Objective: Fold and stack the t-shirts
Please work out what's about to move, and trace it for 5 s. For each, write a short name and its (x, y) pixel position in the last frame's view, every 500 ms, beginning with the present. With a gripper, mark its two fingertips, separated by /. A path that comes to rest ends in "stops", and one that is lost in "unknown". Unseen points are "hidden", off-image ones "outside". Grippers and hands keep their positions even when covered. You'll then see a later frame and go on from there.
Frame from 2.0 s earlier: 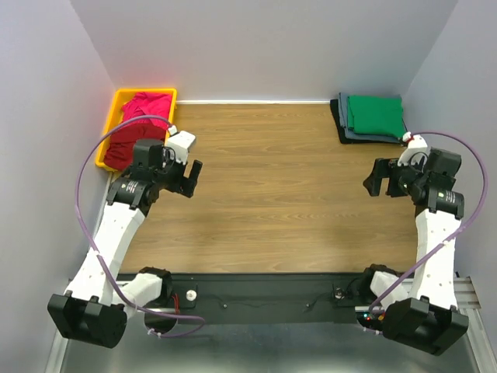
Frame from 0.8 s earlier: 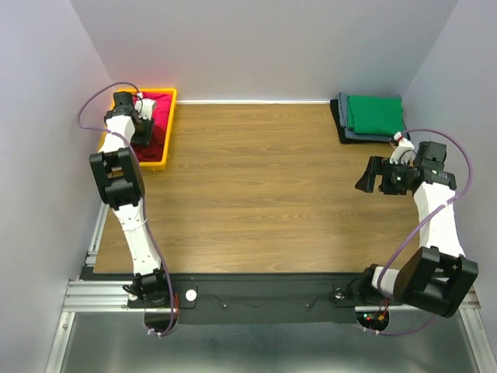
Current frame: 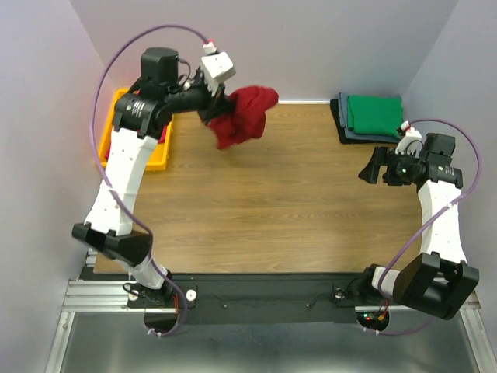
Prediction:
dark red t-shirt: (242, 116) (267, 191) (267, 191) (266, 183) (279, 177) (276, 198) (268, 199) (268, 166) (273, 160) (274, 180) (274, 180)
robot's left gripper: (234, 105)/(234, 105) (182, 162)/(197, 175) (220, 200)/(229, 219) (229, 201)/(229, 201) (243, 164)/(243, 164) (211, 237)/(211, 237) (205, 215)/(205, 215) (199, 144)/(199, 144) (197, 227)/(198, 243) (193, 176)/(200, 188) (210, 158)/(217, 166)
robot's right gripper: (360, 174)/(382, 175) (355, 179)/(376, 177) (323, 196)/(339, 189) (326, 185)/(326, 185) (333, 191)/(346, 183) (321, 168)/(336, 159) (303, 173)/(303, 173) (328, 120)/(328, 120) (340, 206)/(349, 189) (335, 182)/(344, 172) (346, 172)/(357, 165)

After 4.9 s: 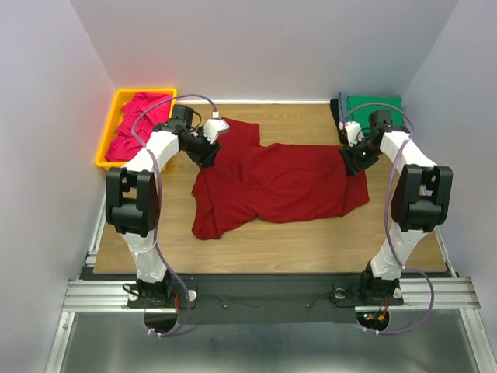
dark red t-shirt: (274, 180) (274, 180) (274, 180) (274, 180) (274, 180) (274, 180) (274, 180) (275, 181) (277, 197) (277, 202) (277, 206)
robot's left gripper: (208, 156)/(215, 165) (214, 160)/(220, 166) (219, 166)/(224, 171) (222, 173)/(222, 173) (221, 172)/(221, 172) (222, 172)/(222, 172) (220, 171)/(220, 171) (223, 211)/(223, 211) (223, 235)/(214, 262) (217, 182)/(219, 185) (206, 173)/(206, 173)
robot's right gripper: (347, 175)/(358, 167) (341, 175)/(347, 172) (343, 175)/(343, 175) (342, 174)/(348, 171) (345, 166)/(351, 164) (342, 173)/(346, 172) (348, 166)/(348, 166) (361, 190)/(361, 190) (377, 223)/(387, 198) (356, 188)/(364, 180) (349, 181)/(357, 177)

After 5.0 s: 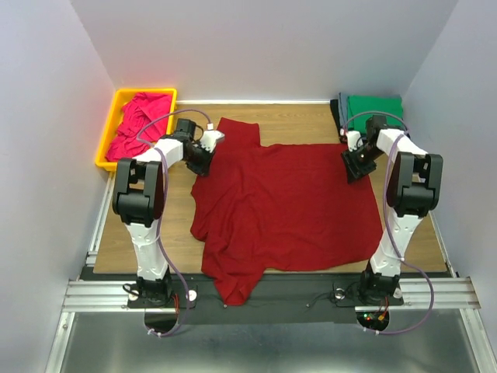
dark red t-shirt: (278, 207) (267, 200) (266, 190) stops
robot's left gripper: (207, 173)/(208, 174) (194, 157)/(194, 157) (193, 152)/(196, 153) (224, 221)/(224, 222) (229, 246)/(229, 248) (227, 261)/(226, 262) (221, 261)/(215, 268) (234, 257)/(229, 264) (230, 264)/(228, 266) (222, 267)/(222, 267) (216, 268)/(207, 275)
robot's right gripper: (349, 182)/(357, 178) (339, 171)/(348, 168) (334, 166)/(347, 161) (348, 191)/(356, 187) (352, 210)/(358, 207) (354, 210)/(360, 206) (355, 210)/(361, 206) stops

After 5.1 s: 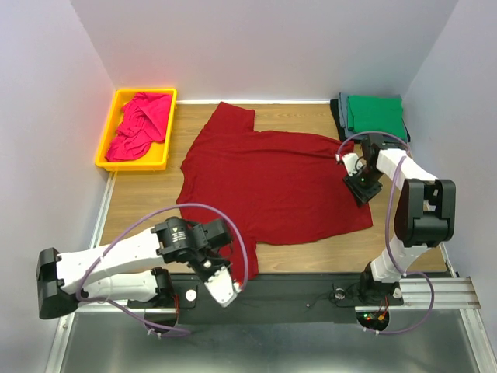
robot's left gripper: (217, 267)/(214, 270) (228, 258)/(227, 260) (214, 266)/(211, 268) (219, 204)/(218, 208) (214, 206)/(214, 209) (213, 211)/(213, 214) stops
robot's right gripper: (359, 206)/(365, 202) (360, 207)/(366, 203) (363, 216)/(368, 212) (366, 227)/(369, 225) (358, 210)/(366, 205) (357, 219)/(367, 216) (363, 219)/(367, 218) (378, 242)/(378, 242) (365, 220)/(376, 216) (360, 219)/(365, 218) (371, 224)/(371, 224)

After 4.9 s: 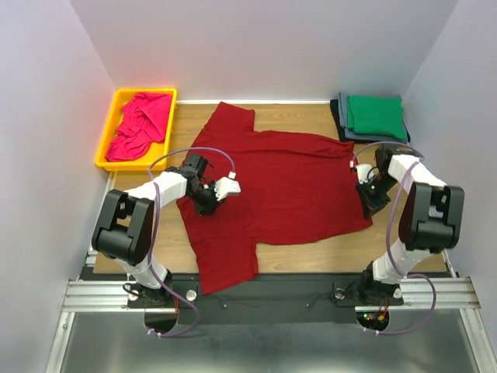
dark red t-shirt: (266, 193) (267, 194) (266, 196) (263, 199) (260, 204) (259, 206) stops
robot's left gripper: (213, 211)/(213, 213) (211, 213)/(212, 215) (201, 206)/(202, 208) (187, 225)/(187, 225) (195, 192)/(196, 194) (192, 215)/(192, 215) (194, 171)/(198, 176) (193, 135)/(199, 139) (194, 136)/(202, 140) (196, 127)/(206, 131) (208, 126)/(208, 126)
robot's right gripper: (366, 219)/(366, 219) (379, 245)/(389, 237) (364, 223)/(371, 219) (370, 243)/(377, 237) (356, 195)/(362, 193) (352, 204)/(357, 201) (347, 159)/(356, 157) (335, 147)/(345, 148) (333, 144)/(339, 145) (331, 143)/(331, 143) (331, 143)/(331, 143)

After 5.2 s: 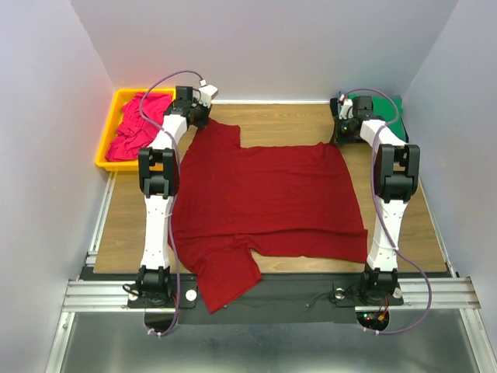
dark red t-shirt: (259, 208) (255, 195) (255, 194) (255, 199) (255, 204) (255, 210) stops
robot's left gripper: (207, 121)/(207, 121) (197, 88)/(197, 88) (194, 105)/(194, 105) (188, 116)/(188, 116) (188, 142)/(188, 142) (188, 167)/(188, 167) (190, 181)/(190, 181) (187, 191)/(190, 200) (198, 169)/(203, 176) (208, 167)/(213, 173) (214, 170)/(216, 171)
robot's right gripper: (330, 143)/(330, 143) (333, 132)/(333, 132) (336, 127)/(336, 127) (335, 134)/(335, 134) (336, 139)/(336, 139) (337, 147)/(337, 147) (338, 158)/(338, 158) (337, 166)/(348, 161) (333, 154)/(340, 150) (332, 169)/(339, 164) (334, 172)/(340, 166)

